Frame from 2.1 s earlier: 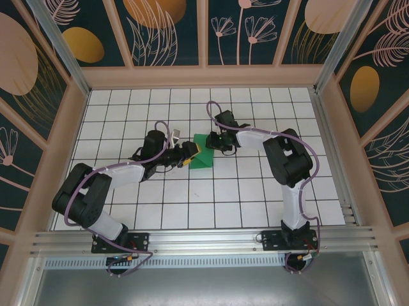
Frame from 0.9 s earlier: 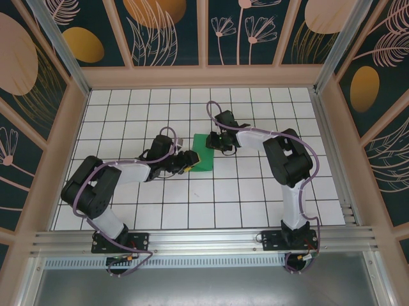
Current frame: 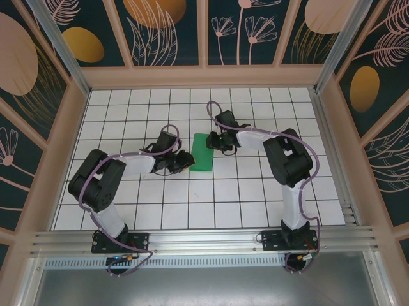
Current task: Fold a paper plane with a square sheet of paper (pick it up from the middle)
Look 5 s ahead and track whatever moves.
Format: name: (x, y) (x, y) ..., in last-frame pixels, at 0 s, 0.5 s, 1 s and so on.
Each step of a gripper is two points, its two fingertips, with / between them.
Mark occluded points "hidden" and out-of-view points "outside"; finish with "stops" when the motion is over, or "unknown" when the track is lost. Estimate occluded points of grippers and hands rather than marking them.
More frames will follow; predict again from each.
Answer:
robot's left gripper: (191, 165)/(194, 163) (198, 156)/(202, 152) (201, 156)/(204, 152) (201, 156)/(203, 154) (202, 156)/(203, 155) (202, 155)/(203, 155) (203, 154)/(205, 152) (205, 152)/(207, 151) stops
robot's right gripper: (209, 145)/(214, 146) (209, 145)/(214, 146) (209, 145)/(214, 146) (209, 143)/(214, 145) (205, 152)/(210, 153) (207, 154)/(208, 154) (211, 154)/(212, 154) (212, 153)/(213, 153) stops

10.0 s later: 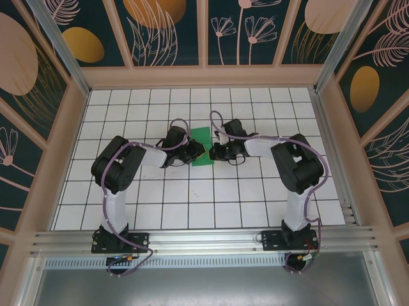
robot's left gripper: (203, 152)/(205, 151) (203, 152)/(205, 151) (203, 152)/(205, 151) (203, 152)/(205, 151) (203, 152)/(205, 151) (203, 152)/(205, 151) (203, 152)/(205, 151) (203, 152)/(205, 151) (203, 152)/(205, 150) (200, 149)/(202, 147) (193, 145)/(195, 144)

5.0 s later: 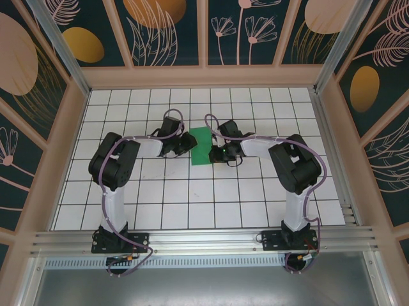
robot's left gripper: (194, 145)/(196, 144) (184, 136)/(186, 134) (200, 147)/(202, 146) (198, 148)/(200, 147) (198, 148)/(199, 147) (198, 148)/(199, 147) (198, 148)/(199, 147) (198, 148)/(199, 147) (198, 148)/(199, 147) stops
robot's right gripper: (212, 160)/(213, 160) (212, 160)/(213, 160) (212, 160)/(213, 160) (212, 159)/(214, 159) (206, 150)/(207, 150) (203, 154)/(205, 154) (205, 155)/(206, 155) (208, 158)/(209, 158) (215, 165)/(216, 165) (211, 153)/(212, 153) (211, 156)/(212, 156)

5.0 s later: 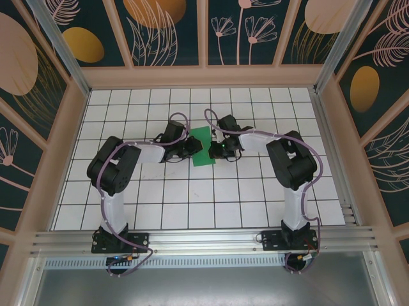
robot's left gripper: (200, 149)/(202, 147) (204, 153)/(206, 152) (201, 151)/(203, 150) (199, 148)/(202, 147) (194, 143)/(198, 141) (177, 134)/(184, 131) (185, 143)/(192, 139) (188, 146)/(194, 141) (189, 151)/(195, 145) (193, 147)/(198, 141) (195, 146)/(199, 141)
robot's right gripper: (211, 156)/(212, 156) (211, 156)/(212, 156) (212, 157)/(212, 157) (212, 157)/(212, 157) (212, 157)/(213, 157) (209, 153)/(214, 153) (211, 143)/(218, 143) (210, 144)/(215, 145) (209, 145)/(209, 145) (205, 139)/(205, 139) (205, 139)/(205, 140)

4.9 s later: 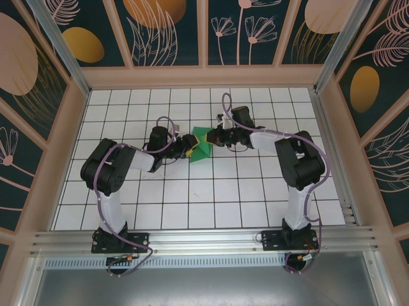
green folded paper: (201, 143) (201, 142) (201, 142) (201, 141) (198, 138) (193, 135) (188, 134) (183, 132) (191, 137) (197, 142) (197, 146)
robot's left gripper: (195, 147)/(199, 141) (197, 144)/(199, 140) (198, 142)/(199, 140) (198, 140)/(198, 139) (196, 140)/(196, 139) (176, 128)/(177, 128) (173, 135)/(174, 135) (184, 142)/(184, 143) (197, 148)/(203, 151) (204, 133)/(216, 134) (191, 145)/(196, 144)
robot's right gripper: (205, 140)/(205, 140) (205, 141)/(205, 141) (206, 139)/(207, 140) (207, 139)/(210, 140) (211, 136)/(218, 139) (221, 129)/(231, 132) (230, 133)/(240, 136) (249, 133)/(258, 139) (250, 135)/(259, 141) (237, 134)/(246, 140) (211, 146)/(220, 150)

